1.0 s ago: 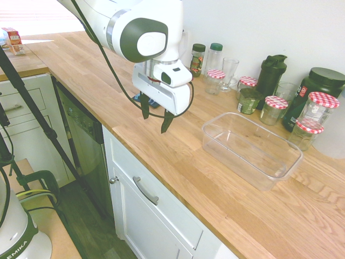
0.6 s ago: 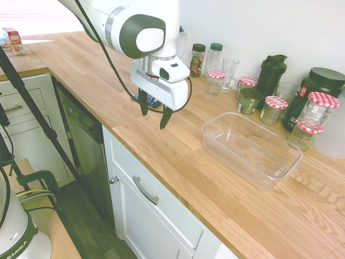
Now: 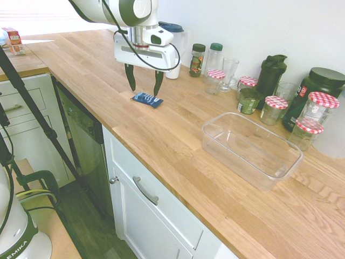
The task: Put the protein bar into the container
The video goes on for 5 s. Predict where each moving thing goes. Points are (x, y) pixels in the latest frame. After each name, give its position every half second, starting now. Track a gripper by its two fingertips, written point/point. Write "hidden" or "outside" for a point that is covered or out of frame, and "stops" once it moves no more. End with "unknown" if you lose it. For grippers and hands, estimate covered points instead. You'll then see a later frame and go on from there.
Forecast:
blue protein bar: (147, 100) (147, 100) (147, 100) (147, 100) (148, 100) (148, 100) (147, 100) (148, 100) (152, 99) (153, 99) (152, 77)
robot gripper: (134, 91)/(155, 97) (141, 87)/(164, 86) (138, 90)/(160, 88) (143, 94)/(162, 90) (147, 99)/(164, 95) (146, 101)/(163, 97) (144, 104)/(161, 100) (146, 104)/(160, 100) (150, 103)/(158, 100) (151, 103)/(157, 100) (150, 80)/(156, 77)

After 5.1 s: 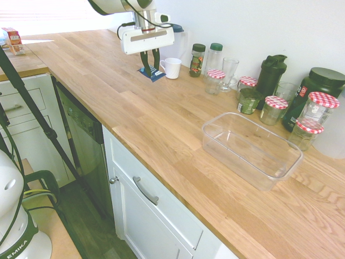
blue protein bar: (151, 73) (180, 84) (209, 94) (233, 105) (237, 118) (241, 125) (245, 133) (242, 135) (239, 139) (236, 142) (233, 146)
robot gripper: (150, 77)/(156, 74) (177, 86)/(186, 85) (205, 96)/(215, 95) (227, 107)/(239, 106) (232, 119)/(243, 120) (236, 127)/(247, 128) (240, 135)/(251, 135) (237, 139)/(249, 138) (236, 136)/(250, 136) (235, 132)/(253, 132) (234, 127)/(256, 129)

